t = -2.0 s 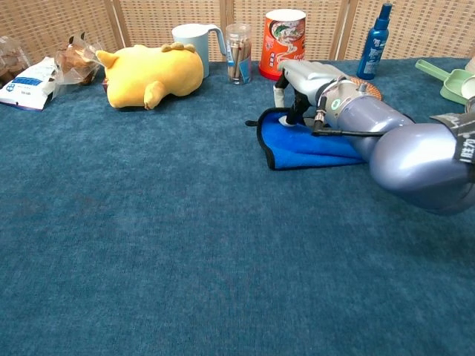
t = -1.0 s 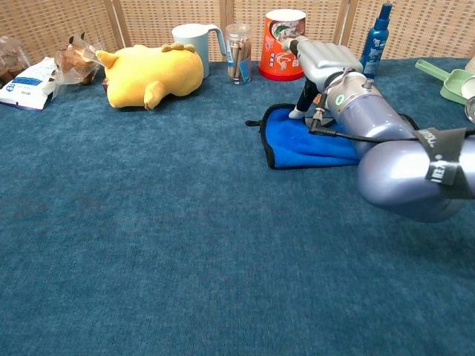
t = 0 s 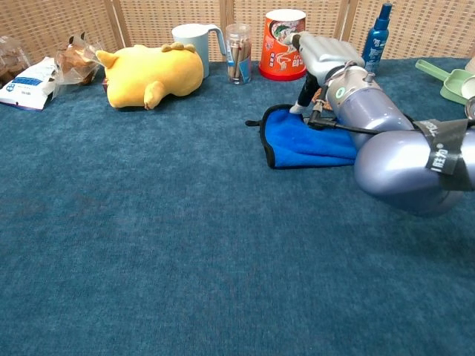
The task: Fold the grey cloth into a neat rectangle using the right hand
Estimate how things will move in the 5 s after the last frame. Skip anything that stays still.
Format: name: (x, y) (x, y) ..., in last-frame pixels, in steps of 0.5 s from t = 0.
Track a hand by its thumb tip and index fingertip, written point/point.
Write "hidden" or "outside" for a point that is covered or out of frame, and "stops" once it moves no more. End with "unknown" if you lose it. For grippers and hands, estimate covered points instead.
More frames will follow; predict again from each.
right robot hand: (292, 111)/(284, 43) (293, 111)/(288, 44) (290, 108)/(284, 43) (311, 105)/(303, 54) (375, 110)/(364, 74) (406, 118)/(396, 86) (386, 117)/(380, 84) (369, 125)/(364, 95) (359, 123)/(358, 104) (359, 107)/(350, 104) (359, 109)/(346, 102)

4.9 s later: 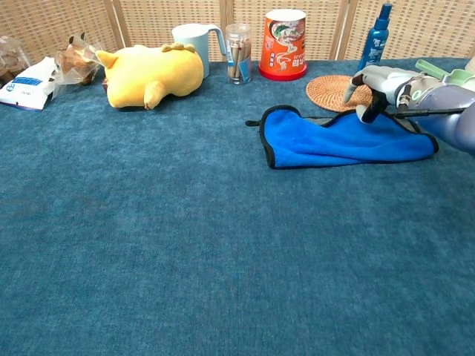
right robot hand: (359, 108)/(345, 101) (358, 112)/(348, 107) (356, 118)/(348, 111) (354, 122)/(345, 112) (354, 120)/(350, 113) (359, 114)/(359, 108) (366, 108)/(366, 96) (367, 114)/(361, 71) (363, 115)/(360, 56) (373, 110)/(369, 52) (393, 126)/(383, 68)

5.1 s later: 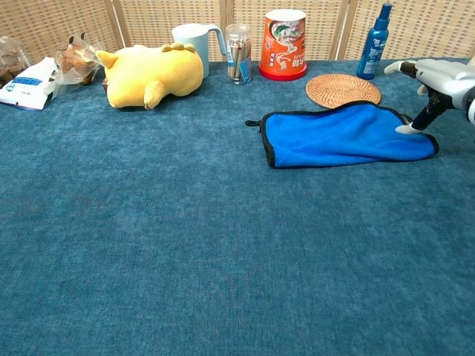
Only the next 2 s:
right robot hand: (396, 130)/(385, 71) (425, 152)/(403, 95) (419, 154)/(394, 93) (430, 131)/(399, 44) outside

